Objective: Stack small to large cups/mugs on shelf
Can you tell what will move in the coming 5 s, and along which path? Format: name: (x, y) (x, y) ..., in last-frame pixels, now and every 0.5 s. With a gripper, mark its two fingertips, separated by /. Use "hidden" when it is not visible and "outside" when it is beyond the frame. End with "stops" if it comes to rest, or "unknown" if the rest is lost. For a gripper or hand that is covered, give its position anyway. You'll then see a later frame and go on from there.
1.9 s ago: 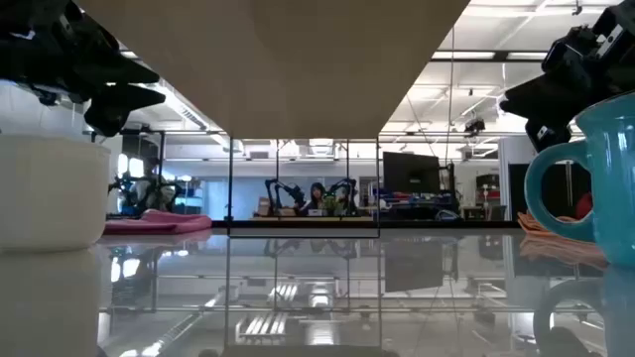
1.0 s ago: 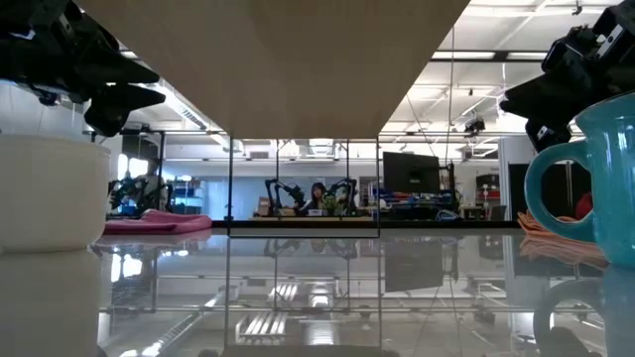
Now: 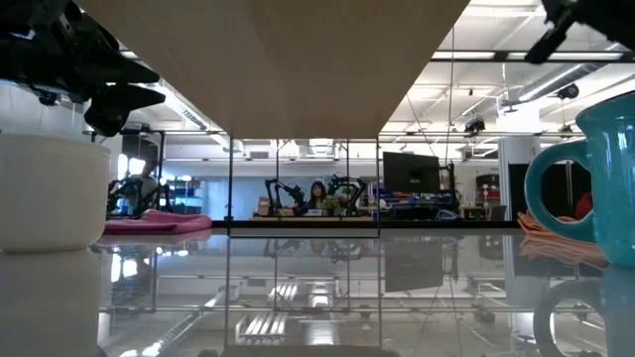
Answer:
robot's left gripper: (165, 98)/(160, 80) (162, 33)/(159, 13) (167, 61)/(169, 43) (139, 66)/(134, 49) (104, 120)/(97, 105) (94, 138)/(87, 121) (83, 185)/(77, 178) (165, 38)/(165, 38) (280, 31)/(279, 31) (309, 58)/(309, 58) (306, 43)/(301, 36)
robot's right gripper: outside outside outside (453, 30)/(458, 37) (450, 51)/(463, 67) (447, 65)/(461, 80) (448, 65)/(462, 79) (457, 62)/(471, 77) (439, 69)/(453, 86) (426, 66)/(438, 86) (422, 59)/(433, 79)

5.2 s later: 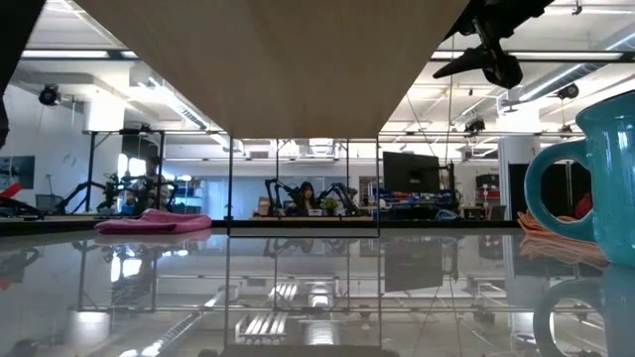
teal mug: (605, 181) (605, 181) (605, 181) (605, 181) (605, 181) (605, 181) (605, 181) (605, 181) (594, 149) hidden hidden
robot's left gripper: (270, 21)/(269, 10) outside outside (251, 33)/(252, 32) (253, 30)/(253, 29) outside outside outside outside outside outside
robot's right gripper: (423, 55)/(433, 76) (378, 66)/(381, 75) (337, 71)/(337, 71) (335, 60)/(335, 60) (353, 68)/(353, 68) (469, 51)/(475, 60) outside outside outside outside/(595, 0) outside

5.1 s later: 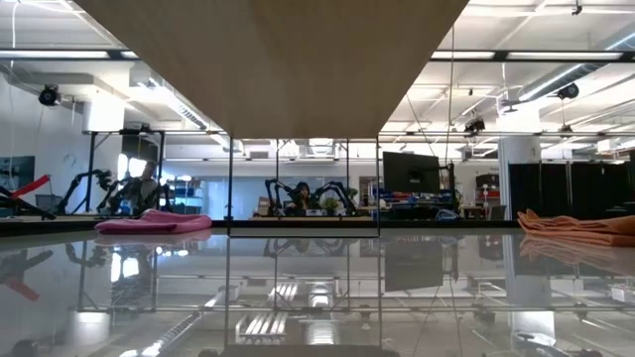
robot's left gripper: outside outside outside outside outside outside (146, 9)/(149, 1) outside outside outside outside

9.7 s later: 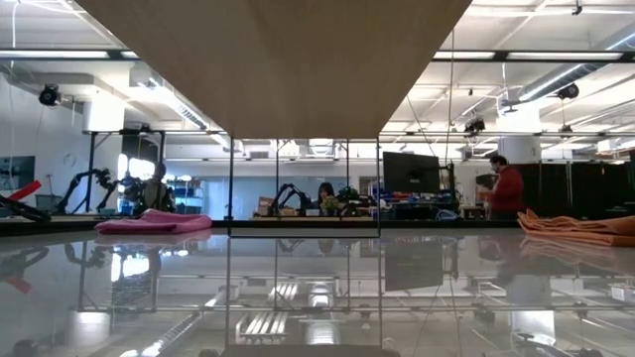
robot's left gripper: outside outside outside (132, 45)/(120, 27) (132, 65)/(121, 47) stops
robot's right gripper: outside outside outside (539, 6)/(539, 6) (516, 52)/(516, 52) (498, 92)/(498, 92) stops

